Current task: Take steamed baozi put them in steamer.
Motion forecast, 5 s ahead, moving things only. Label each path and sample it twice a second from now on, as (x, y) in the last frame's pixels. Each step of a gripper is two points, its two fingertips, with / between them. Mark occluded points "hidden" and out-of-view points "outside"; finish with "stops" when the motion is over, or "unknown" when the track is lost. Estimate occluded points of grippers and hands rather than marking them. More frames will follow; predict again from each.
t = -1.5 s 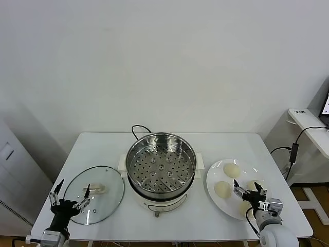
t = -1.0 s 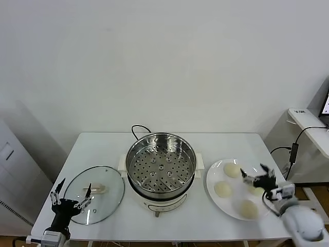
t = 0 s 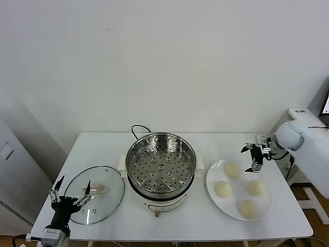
white steamed baozi: (232, 170) (232, 170) (231, 169) (222, 151) (196, 132) (169, 141) (161, 152) (159, 154) stops
robot's left gripper: (64, 176)/(89, 180) (62, 176)/(88, 180) (60, 176)/(86, 179) (56, 176)/(83, 180) (55, 177)/(82, 180) (50, 174)/(78, 177) (49, 173)/(77, 176) (50, 173)/(78, 176) (54, 171)/(82, 174) (56, 173)/(84, 176) (56, 174)/(83, 178)
robot's right gripper: (241, 156)/(244, 174) (234, 163)/(237, 179) (234, 165)/(236, 174) (220, 138)/(223, 146) (180, 125)/(187, 132) (158, 146)/(168, 149) (152, 155)/(166, 157) (151, 136)/(170, 144) (203, 123)/(212, 140) (225, 161)/(232, 180) (226, 179)/(233, 197)

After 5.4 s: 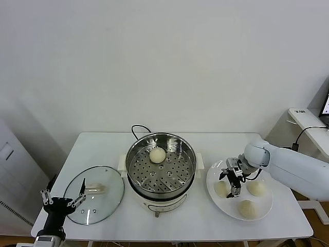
white steamed baozi: (223, 189) (222, 187) (215, 149) (172, 149) (155, 160) (140, 169) stops
white steamed baozi: (248, 209) (248, 209) (248, 209) (248, 209) (248, 209) (248, 209) (248, 209) (248, 209) (248, 209) (248, 209) (242, 206)
robot's right gripper: (224, 182)/(230, 198) (225, 178)/(228, 186) (208, 139)/(211, 148) (167, 152)/(168, 161) (147, 165)/(147, 175) (147, 159)/(147, 177) (183, 133)/(186, 152) (232, 157)/(239, 177) (244, 190)/(255, 210) (247, 200)/(258, 219) (248, 201)/(254, 210)

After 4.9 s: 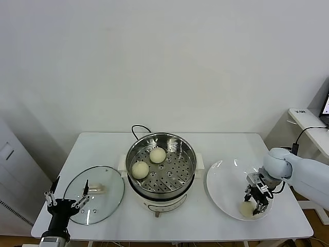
white steamed baozi: (248, 209) (218, 193) (188, 178) (165, 166) (165, 173) (165, 179) stops
white steamed baozi: hidden hidden hidden (257, 188) (257, 188) (257, 188) (257, 188) (257, 188) (257, 188) (256, 187) (245, 177)
robot's right gripper: (249, 203)/(255, 213) (230, 157)/(235, 165) (180, 138)/(187, 145) (160, 173)/(170, 175) (159, 183)/(173, 183) (162, 154)/(182, 162) (218, 130)/(228, 147) (250, 162)/(259, 180) (258, 178)/(265, 197) (259, 183)/(265, 197) (248, 166)/(250, 174)

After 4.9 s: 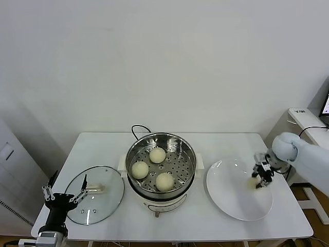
white steamed baozi: (254, 183) (209, 152) (181, 140) (179, 155) (178, 161) stops
robot's left gripper: (57, 171)/(85, 174) (57, 170)/(85, 173) (55, 172)/(83, 174) (55, 173)/(83, 176) (55, 175)/(83, 177) (55, 173)/(83, 175) (57, 169)/(85, 172) (59, 170)/(86, 174) (58, 170)/(84, 176) (73, 180)/(87, 191) (85, 181)/(92, 193)
robot's right gripper: (253, 175)/(257, 183) (209, 129)/(210, 137) (177, 145)/(179, 154) (181, 155)/(183, 164) (183, 154)/(186, 170) (177, 127)/(175, 145) (210, 92)/(194, 100) (236, 133)/(218, 134) (252, 176)/(232, 174) (262, 188)/(240, 186) (263, 193)/(241, 191)

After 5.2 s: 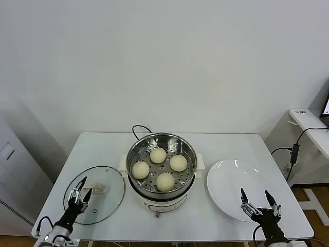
glass lid with white handle: (94, 195) (94, 195) (94, 195) (76, 180) (73, 163) (114, 158) (152, 163) (162, 162) stops
robot's left gripper: (87, 177)/(92, 189) (88, 172)/(93, 184) (90, 175)/(93, 180) (76, 169)/(77, 170) (62, 142)/(63, 143) (114, 139)/(115, 140) (147, 142)/(147, 143) (160, 140)/(160, 141) (159, 141)/(159, 142) (157, 142)/(158, 147) (147, 137)/(156, 151)
robot's right gripper: (263, 194)/(241, 192) (263, 195)/(241, 193) (263, 196)/(240, 194) (260, 194)/(238, 192) (258, 194)/(236, 192) (266, 199)/(243, 196) (271, 202)/(248, 199) (274, 204)/(250, 201) (275, 203)/(251, 200) (273, 202)/(250, 199) (262, 192)/(239, 190)

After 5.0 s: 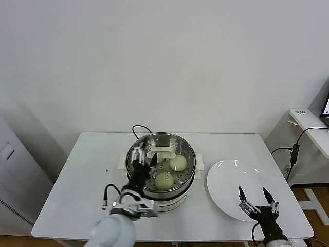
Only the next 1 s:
robot's left gripper: (147, 137)/(156, 151) (116, 129)/(137, 141) (92, 148)/(115, 153)
robot's right gripper: (262, 192)/(239, 190) (255, 178)/(233, 177) (249, 179)/(228, 178)

